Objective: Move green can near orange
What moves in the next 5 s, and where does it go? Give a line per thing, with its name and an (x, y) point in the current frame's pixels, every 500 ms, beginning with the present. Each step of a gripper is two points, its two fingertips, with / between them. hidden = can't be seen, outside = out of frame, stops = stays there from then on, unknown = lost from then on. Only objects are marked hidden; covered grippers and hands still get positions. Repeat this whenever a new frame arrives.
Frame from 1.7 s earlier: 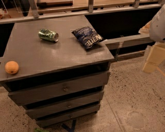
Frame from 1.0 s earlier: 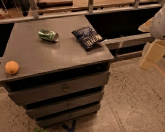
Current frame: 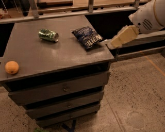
robot gripper: (109, 46)/(129, 17) (108, 44)/(130, 16) (100, 47)/(122, 19) (83, 50)/(102, 29) (75, 49)/(94, 32) (72, 46)/(89, 30) (66, 42)/(83, 27) (60, 39)/(76, 24) (54, 39)/(71, 24) (51, 40)/(66, 25) (49, 40)/(63, 26)

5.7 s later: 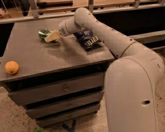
green soda can: (48, 35) (47, 36) (46, 37) (45, 39) (44, 43) (41, 47) (37, 54) stops
robot gripper: (46, 40)/(58, 28) (45, 41)/(55, 30) (45, 41)/(52, 32) (45, 43)/(50, 34) (44, 47)/(48, 38) (41, 51)/(46, 41) (37, 58)/(42, 47) (36, 59)/(41, 48) (35, 59)/(40, 48) (36, 59)/(41, 47) (36, 63)/(44, 45)

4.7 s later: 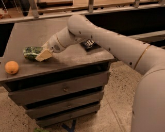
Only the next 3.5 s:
green soda can: (36, 54) (35, 56) (34, 60) stops
robot gripper: (36, 59)/(42, 47) (36, 64)/(44, 45) (37, 65)/(46, 42) (38, 64)/(48, 42) (39, 63)/(50, 41) (42, 61)/(55, 40) (50, 56)/(64, 37) (57, 54)/(71, 34)

